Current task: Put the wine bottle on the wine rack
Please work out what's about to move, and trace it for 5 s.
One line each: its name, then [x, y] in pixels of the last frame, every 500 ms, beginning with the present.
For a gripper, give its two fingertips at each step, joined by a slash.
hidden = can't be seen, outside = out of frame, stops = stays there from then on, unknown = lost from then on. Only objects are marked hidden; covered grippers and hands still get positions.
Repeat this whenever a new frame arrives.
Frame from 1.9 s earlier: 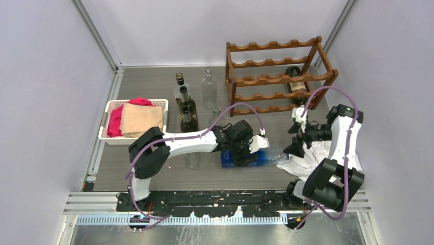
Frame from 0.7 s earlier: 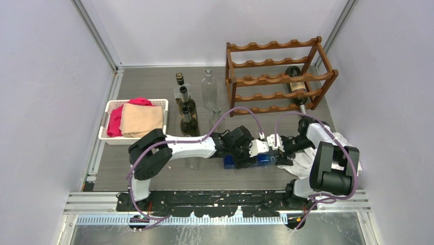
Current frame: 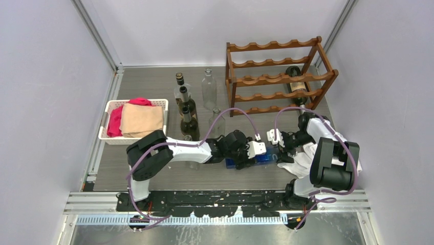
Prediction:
blue square glass bottle: [256, 158] [256, 159] [262, 152] [281, 144] [280, 140] [290, 131] [297, 122] [295, 118] [290, 111] [283, 101] [281, 94]
robot's left gripper: [249, 153]/[251, 165] [250, 153]/[252, 165] [255, 147]/[258, 159] [261, 136]/[266, 155] [242, 120]/[249, 144] [174, 98]/[193, 115] [152, 101]/[174, 112] stops
robot's right gripper: [276, 162]/[273, 146] [275, 165]/[273, 151] [281, 156]/[279, 142] [292, 152]/[295, 140] [296, 152]/[302, 143] [299, 145]/[309, 141] [302, 136]/[313, 136] [301, 130]/[311, 133] [291, 124]/[301, 126] [284, 114]/[294, 116] [282, 108]/[292, 110]

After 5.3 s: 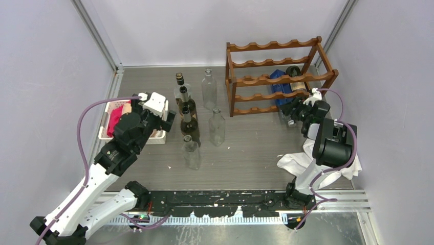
robot's right gripper: [282, 105]/[291, 108] [278, 104]/[288, 107] [277, 101]/[287, 104] [278, 100]/[288, 102] [275, 101]/[289, 103] [276, 102]/[292, 104] [285, 97]/[302, 97] [287, 110]/[301, 111] [285, 118]/[295, 118] [286, 116]/[292, 117] [285, 110]/[291, 111]

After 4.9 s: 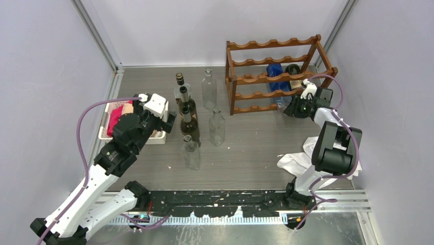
clear glass bottle: [192, 154] [192, 154] [192, 154] [192, 154] [192, 154] [192, 154] [192, 154] [193, 154] [198, 161] [220, 157] [248, 140]
robot's left gripper: [152, 100]/[174, 111] [152, 101]/[174, 111] [153, 101]/[176, 112] [160, 110]/[177, 120] [166, 139]/[182, 142] [176, 134]/[198, 144] [179, 135]/[195, 142] [187, 140]/[198, 145] [191, 142]/[197, 145] [217, 138]/[222, 143] [255, 137]/[256, 144]
robot's right gripper: [284, 112]/[290, 112] [284, 111]/[294, 111] [285, 116]/[302, 113] [268, 122]/[279, 115] [266, 127]/[279, 121] [266, 127]/[279, 122] [266, 127]/[279, 122] [266, 127]/[280, 122] [266, 128]/[280, 123] [268, 128]/[283, 124] [277, 120]/[294, 122]

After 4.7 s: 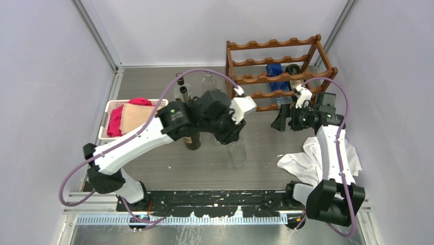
clear glass bottle: [235, 149] [256, 134] [267, 122] [272, 114] [269, 111] [267, 107] [264, 103] [263, 99] stops
robot's left gripper: [234, 133]/[238, 139] [264, 131]/[264, 139] [275, 124]/[273, 130] [277, 115]/[276, 121] [275, 114]/[274, 119] [272, 113]/[271, 118] [269, 111]/[266, 121] [266, 111]/[263, 128] [264, 115]/[262, 134] [266, 122]/[268, 144] [196, 90]/[211, 106]
robot's right gripper: [272, 125]/[288, 124] [279, 119]/[297, 121] [285, 116]/[303, 121] [285, 115]/[303, 121] [285, 115]/[303, 121] [285, 115]/[303, 120] [285, 115]/[302, 120] [284, 115]/[302, 120] [284, 116]/[301, 120] [282, 116]/[300, 118] [269, 130]/[284, 122]

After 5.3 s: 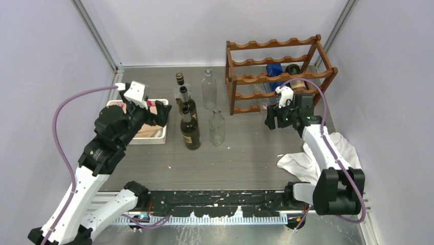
robot's right gripper: [266, 122]/[279, 118] [262, 119]/[273, 116] [266, 115]/[274, 114] [267, 115]/[272, 114] [266, 117]/[271, 117] [265, 120]/[271, 120] [264, 121]/[272, 121] [265, 119]/[272, 119] stops

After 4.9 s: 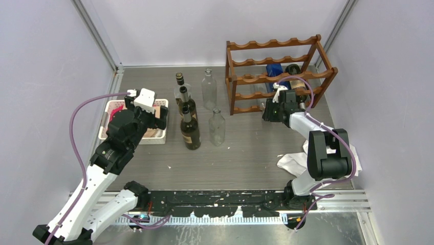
clear glass bottle: [260, 93] [260, 91] [260, 89] [260, 88] [260, 86] stops
robot's right gripper: [264, 117]/[270, 117] [263, 116]/[269, 116] [263, 115]/[269, 115] [262, 114]/[268, 114] stops

